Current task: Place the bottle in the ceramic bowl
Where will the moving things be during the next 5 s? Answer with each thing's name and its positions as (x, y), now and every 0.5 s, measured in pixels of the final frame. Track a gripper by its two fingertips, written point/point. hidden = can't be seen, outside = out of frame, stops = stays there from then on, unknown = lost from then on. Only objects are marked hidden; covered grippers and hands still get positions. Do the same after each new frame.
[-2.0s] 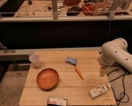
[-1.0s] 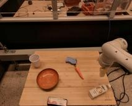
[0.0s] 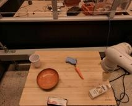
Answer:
white labeled bottle: (99, 91) (99, 91) (99, 91) (99, 91) (99, 91) (99, 91) (99, 91) (99, 91) (99, 91) (98, 90) (98, 88)
robot's right gripper: (105, 82)/(100, 66) (106, 84)/(100, 68) (106, 89)/(100, 73) (106, 93)/(98, 77) (105, 95)/(97, 79) (104, 97)/(96, 81) (103, 98)/(94, 82) (102, 99)/(94, 83) (102, 98)/(94, 84) (100, 96)/(95, 87) (97, 90)/(96, 89)

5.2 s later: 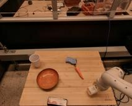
white labeled bottle: (97, 88) (94, 85) (90, 82) (86, 79) (81, 77) (75, 76) (69, 75) (64, 74) (60, 74) (56, 73) (54, 73)
robot's right gripper: (96, 89)/(96, 88) (93, 85)/(92, 84) (89, 82)/(88, 81) (86, 79)/(85, 78) (79, 77)/(79, 76) (74, 76)/(73, 75) (69, 75)/(68, 74) (64, 75)/(63, 74) (60, 74)/(60, 73) (57, 74)/(57, 73) (55, 74)/(55, 73)

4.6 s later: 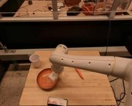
white labeled bottle: (56, 73) (53, 73) (52, 74) (51, 74) (50, 74) (50, 75) (50, 75) (49, 75) stops
robot's right gripper: (57, 74)/(56, 73) (54, 74)/(53, 73) (53, 74)/(52, 74) (52, 75)/(51, 75) (52, 75)/(51, 75) (51, 76)/(50, 75) (51, 76)/(50, 76) (51, 76)/(49, 76) (50, 76)/(49, 76) (50, 77)/(48, 76) (49, 77)/(48, 76)

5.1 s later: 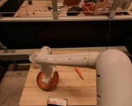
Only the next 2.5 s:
robot's right gripper: (49, 77)/(48, 76) (49, 77)/(47, 76) (49, 77)/(46, 76) (49, 77)/(46, 76) (49, 77)/(45, 76) (49, 78)/(44, 76)

